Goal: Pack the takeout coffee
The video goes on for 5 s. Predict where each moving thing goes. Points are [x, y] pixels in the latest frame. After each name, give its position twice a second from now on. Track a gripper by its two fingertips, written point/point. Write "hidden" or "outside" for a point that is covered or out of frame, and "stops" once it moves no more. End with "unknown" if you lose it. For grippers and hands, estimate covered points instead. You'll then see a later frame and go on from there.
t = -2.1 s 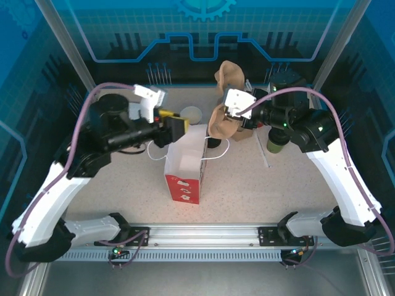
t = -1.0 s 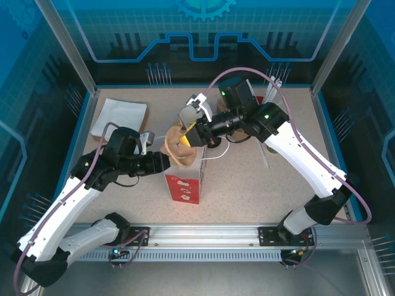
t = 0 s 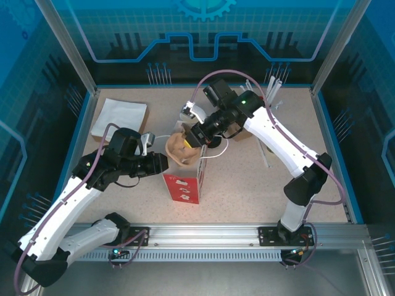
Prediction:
brown pulp cup carrier: [185, 146] [190, 144] [192, 146] [193, 149] [194, 152] [195, 155] [197, 157] [198, 159] [199, 162] [199, 164] hidden
red and white paper bag: [185, 162] [188, 159] [190, 159] [192, 157] [194, 157] [194, 158] [195, 159] [196, 161] stops
robot's left gripper: [162, 165]/[168, 164] [162, 166]/[169, 164] [162, 165]/[169, 164] [165, 162]/[171, 160] [167, 160]/[173, 158] [167, 157]/[170, 156] [167, 155]/[168, 155] [167, 155]/[167, 155] [171, 157]/[172, 157] stops
robot's right gripper: [186, 145]/[188, 143] [193, 143]/[195, 141] [196, 144]/[199, 141] [196, 148]/[198, 145] [198, 151]/[200, 148] [198, 155]/[200, 152] [199, 156]/[201, 153] [200, 161]/[202, 158] [201, 163]/[203, 160] [202, 165]/[204, 162] [203, 167]/[205, 163]

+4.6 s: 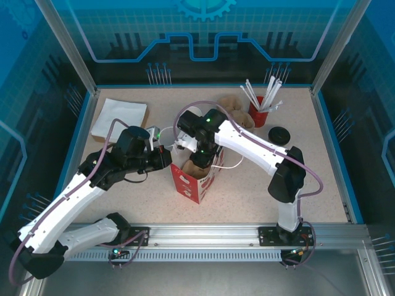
robot's left gripper: [171, 157]/[171, 157] [172, 158]/[173, 158] [172, 158]/[173, 157] [173, 156]/[173, 156] [174, 155]/[174, 155] [175, 156]/[176, 156] [174, 156]/[175, 156] [171, 156]/[177, 155] [153, 146]/[170, 145] [148, 136]/[169, 137] [156, 124]/[180, 130]
robot's right gripper: [202, 165]/[204, 162] [204, 167]/[206, 164] [208, 170]/[210, 167] [210, 175]/[212, 171] [209, 177]/[213, 170] [199, 165]/[207, 153] [196, 147]/[206, 137] [199, 123]/[210, 115] [228, 115]/[248, 110] [246, 120]/[267, 118] [255, 126]/[278, 124]

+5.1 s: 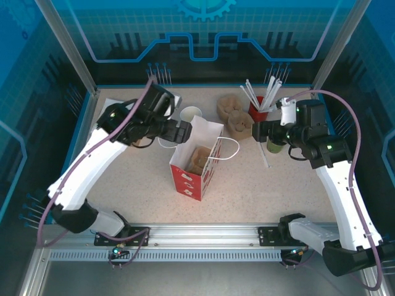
brown pulp cup carrier: [198, 162] [198, 162] [196, 162] [167, 157] [188, 152] [187, 155] [185, 159] [185, 162] [185, 162] stops
red and white paper bag: [196, 158] [196, 158] [194, 157] [173, 152] [192, 147] [189, 150] [186, 153] [184, 155] [185, 155] [189, 154] [189, 156]
robot's left gripper: [161, 122]/[185, 130] [181, 118]/[198, 127] [184, 121]/[184, 121] [166, 119]/[166, 119] [169, 121]/[169, 121] [157, 130]/[171, 126] [151, 119]/[172, 124] [161, 117]/[172, 122] [167, 120]/[167, 120] [166, 125]/[166, 125] [157, 120]/[172, 125]
robot's right gripper: [255, 127]/[279, 124] [258, 129]/[282, 126] [258, 130]/[282, 128] [258, 130]/[282, 128] [257, 132]/[281, 129] [258, 132]/[282, 129] [258, 134]/[282, 130] [259, 136]/[283, 131] [259, 136]/[282, 131] [261, 132]/[285, 129] [267, 130]/[291, 128]

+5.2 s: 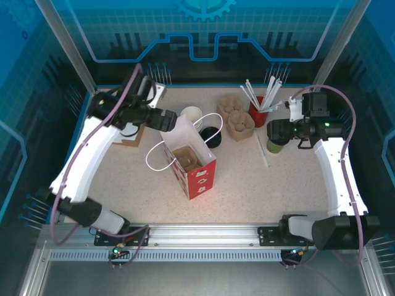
green coffee cup with black lid: [278, 139] [278, 139] [278, 139] [278, 139] [278, 139] [278, 139] [278, 139] [278, 139] [278, 139] [276, 141] [270, 139]
robot's left gripper: [147, 114]/[171, 121] [131, 130]/[156, 130] [130, 134]/[155, 133] [131, 134]/[155, 132] [132, 134]/[157, 132] [132, 134]/[157, 132] [132, 134]/[157, 132] [132, 134]/[157, 132] [131, 134]/[156, 133] [132, 135]/[157, 134] [143, 132]/[167, 131]
robot's right gripper: [272, 130]/[296, 128] [273, 136]/[296, 135] [273, 139]/[295, 138] [271, 139]/[293, 138] [270, 139]/[292, 138] [270, 139]/[291, 138] [268, 140]/[290, 139] [267, 140]/[288, 138] [268, 140]/[286, 138] [272, 138]/[291, 136] [263, 141]/[283, 139]

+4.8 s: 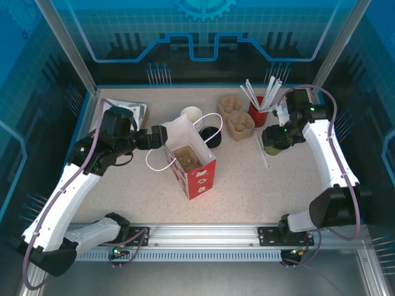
green coffee cup with black lid: [275, 141] [261, 136] [228, 136] [196, 144] [191, 150] [188, 157] [189, 157] [190, 157] [183, 157] [188, 158] [194, 158]
robot's left gripper: [139, 133]/[163, 132] [148, 129]/[172, 130] [155, 129]/[171, 130] [162, 129]/[171, 129] [160, 132]/[170, 132] [159, 137]/[169, 136] [158, 138]/[168, 138] stops
robot's right gripper: [267, 142]/[287, 140] [253, 138]/[274, 133] [222, 140]/[241, 132] [190, 149]/[209, 138] [182, 154]/[201, 144] [178, 160]/[196, 149] [177, 162]/[195, 150] [177, 159]/[195, 148] [171, 162]/[189, 150] [179, 161]/[196, 148] [184, 163]/[201, 149]

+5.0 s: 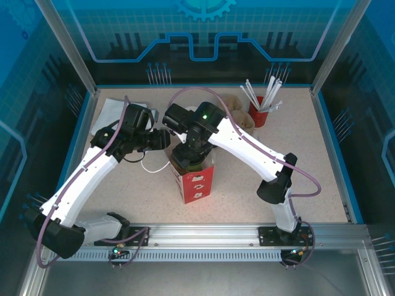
green coffee cup with black lid: [194, 158] [194, 161] [195, 163] [197, 164] [198, 164] [199, 163] [200, 162] [200, 162] [200, 163] stops
robot's left gripper: [157, 140]/[167, 139] [156, 141]/[167, 140] [155, 143]/[166, 142] [155, 143]/[166, 142] [153, 143]/[166, 141] [156, 144]/[164, 142] [148, 143]/[165, 140] [150, 138]/[169, 136] stops
robot's right gripper: [184, 163]/[201, 149] [184, 167]/[201, 154] [186, 172]/[202, 159] [187, 173]/[204, 161] [189, 174]/[206, 163] [191, 171]/[209, 161] [193, 169]/[210, 159] [193, 170]/[209, 159] [193, 172]/[210, 161] stops

